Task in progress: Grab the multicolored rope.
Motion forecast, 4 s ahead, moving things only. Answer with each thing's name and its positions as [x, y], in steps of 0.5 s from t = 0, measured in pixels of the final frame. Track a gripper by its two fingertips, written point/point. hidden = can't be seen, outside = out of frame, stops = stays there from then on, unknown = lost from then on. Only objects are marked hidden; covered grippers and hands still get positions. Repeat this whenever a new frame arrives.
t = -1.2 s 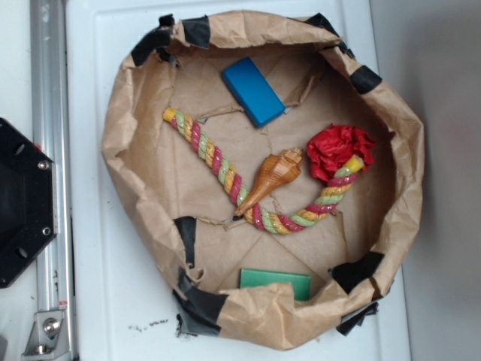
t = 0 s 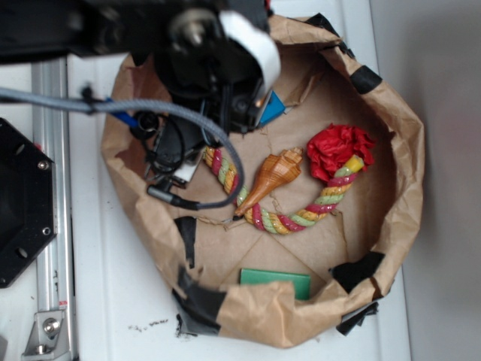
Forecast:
multicolored rope: [254, 203] [254, 203] [254, 203] [254, 203] [254, 203] [254, 203] [254, 203] [258, 202] [271, 197]
brown spiral seashell: [274, 176] [274, 176] [274, 176] [274, 176] [274, 176] [274, 176] [274, 176] [277, 174] [286, 168]
robot's right gripper: [226, 104]/[191, 177] [243, 130]/[202, 182] [256, 136]/[227, 173] [247, 142]/[237, 157] [245, 128]/[228, 159] [224, 145]/[184, 206] [225, 171]/[185, 227] [261, 174]/[225, 224] [258, 175]/[237, 205]

